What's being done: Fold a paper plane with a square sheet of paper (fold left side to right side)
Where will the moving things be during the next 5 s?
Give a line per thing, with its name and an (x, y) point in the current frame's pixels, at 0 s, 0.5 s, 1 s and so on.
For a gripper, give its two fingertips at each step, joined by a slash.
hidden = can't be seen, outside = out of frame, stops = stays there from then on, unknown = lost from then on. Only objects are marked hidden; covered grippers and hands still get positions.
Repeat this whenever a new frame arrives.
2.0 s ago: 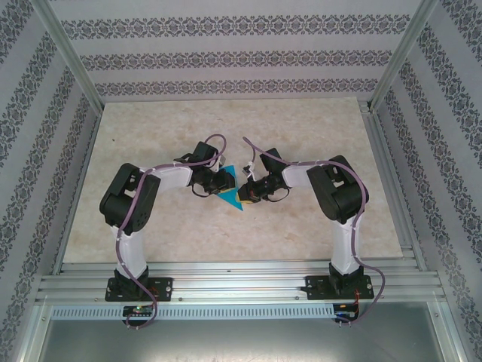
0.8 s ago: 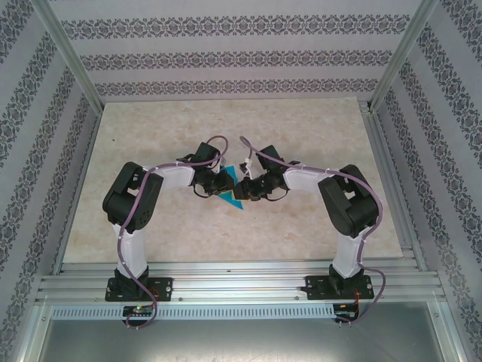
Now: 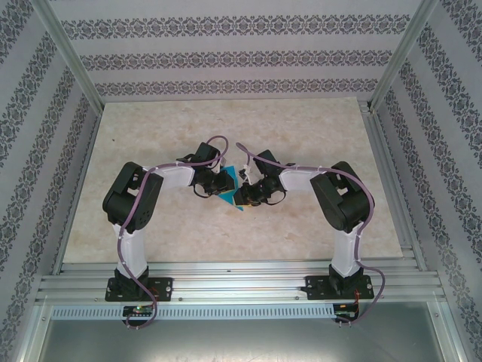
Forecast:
robot's left gripper: (229, 190)/(233, 189) (229, 190)/(233, 189) (229, 191)/(233, 189) (229, 191)/(233, 189) (229, 191)/(233, 189) (223, 186)/(228, 184) (213, 173)/(218, 171) (229, 187)/(230, 186) (237, 190)/(237, 190) (231, 196)/(231, 196) (234, 194)/(234, 194)
robot's right gripper: (234, 205)/(237, 205) (235, 207)/(238, 208) (240, 214)/(243, 215) (236, 202)/(238, 202) stops

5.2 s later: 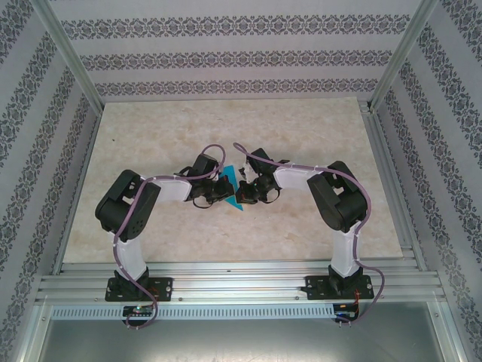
robot's left gripper: (233, 194)/(234, 194) (232, 194)/(233, 193) (231, 187)/(233, 187) (226, 180)/(227, 180) (223, 171)/(224, 171) (220, 166)/(221, 166) (202, 151)/(204, 150) (188, 154)/(196, 151) (207, 182)/(215, 177) (220, 177)/(227, 172) (228, 174)/(230, 172)
robot's right gripper: (238, 205)/(238, 205) (238, 205)/(238, 205) (237, 205)/(237, 205) (237, 205)/(237, 205) (237, 205)/(237, 205) (237, 204)/(237, 204) (236, 204)/(236, 204) (237, 200)/(243, 200) (249, 191)/(259, 192) stops

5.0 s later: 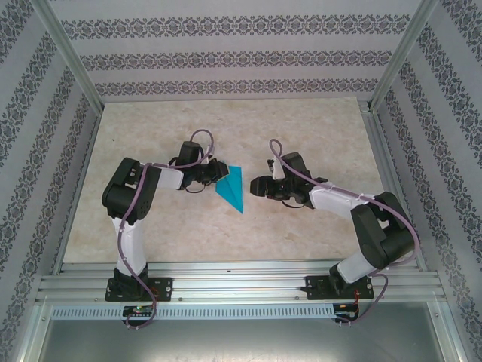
folded blue paper: (230, 186) (230, 162) (231, 140) (233, 139) (235, 142) (241, 151) (246, 163) (246, 184) (246, 189) stops
robot's left gripper: (228, 174)/(230, 172) (230, 145)/(230, 145) (227, 122)/(227, 122) (228, 120)/(228, 120) (228, 122)/(229, 122) (193, 122)/(204, 118) (142, 164)/(163, 154) (140, 168)/(161, 157) (193, 183)/(208, 177) (232, 181)/(240, 177) (236, 182)/(237, 182)
robot's right gripper: (250, 189)/(259, 191) (248, 171)/(261, 176) (243, 163)/(246, 165) (235, 162)/(237, 163) (238, 162)/(239, 163) (252, 168)/(252, 168) (259, 187)/(259, 187) (251, 205)/(255, 197) (252, 188)/(272, 177) (273, 183)/(292, 184) (263, 188)/(274, 192)

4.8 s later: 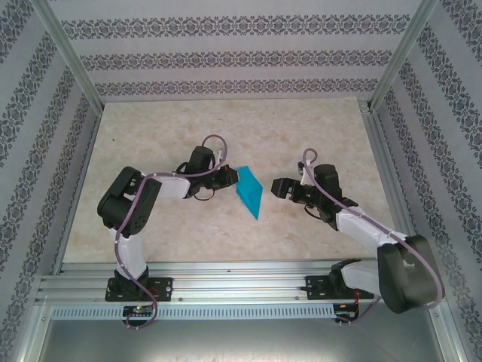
folded blue paper: (249, 190) (248, 193) (249, 193) (246, 195) (245, 195) (244, 195) (246, 195) (248, 193) (251, 192) (255, 187) (260, 184)
robot's left gripper: (238, 179)/(239, 178) (239, 180)/(239, 180) (240, 180)/(240, 180) (233, 179)/(238, 179) (220, 175)/(232, 179) (238, 208)/(251, 215) (236, 208)/(247, 214) (238, 210)/(245, 213) (242, 211)/(243, 211) (248, 203)/(248, 203) (253, 199)/(253, 199)
robot's right gripper: (271, 185)/(284, 188) (257, 180)/(264, 184) (254, 178)/(257, 181) (255, 185)/(255, 185) (251, 178)/(251, 178) (253, 183)/(253, 183) (253, 184)/(253, 184) (254, 186)/(254, 186) (258, 181)/(263, 185) (265, 183)/(276, 191) (256, 187)/(266, 194)

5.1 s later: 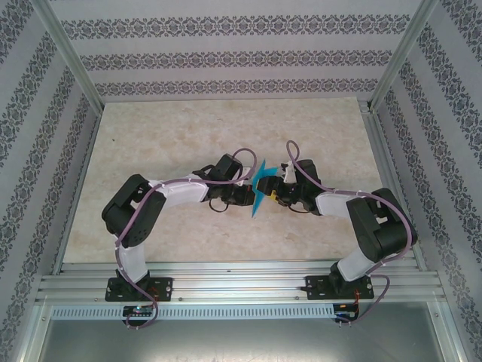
robot's left gripper: (253, 201)/(254, 201) (256, 202)/(257, 202) (261, 201)/(262, 201) (266, 203)/(267, 203) (260, 202)/(268, 203) (258, 183)/(267, 183) (245, 176)/(253, 176) (246, 187)/(249, 187) stops
robot's right gripper: (256, 187)/(266, 194) (261, 183)/(270, 191) (262, 180)/(272, 189) (268, 186)/(274, 193) (269, 185)/(274, 193) (269, 185)/(274, 193) (269, 185)/(274, 193) (268, 186)/(273, 192) (263, 188)/(266, 192) (259, 181)/(261, 185) (257, 178)/(259, 182)

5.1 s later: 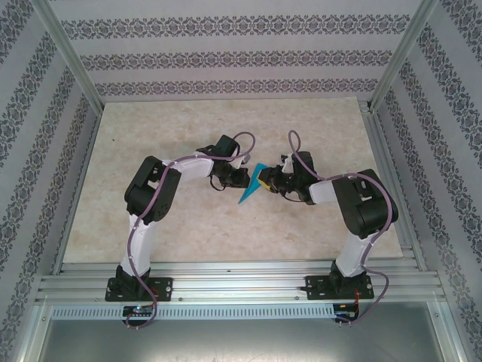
robot's left gripper: (247, 187)/(248, 187) (248, 187)/(249, 187) (248, 187)/(249, 187) (248, 187)/(249, 187) (248, 187)/(249, 187) (248, 187)/(249, 187) (237, 188)/(240, 188) (254, 191)/(255, 191) (251, 196)/(252, 196) (247, 199)/(248, 199) (247, 200)/(248, 200)

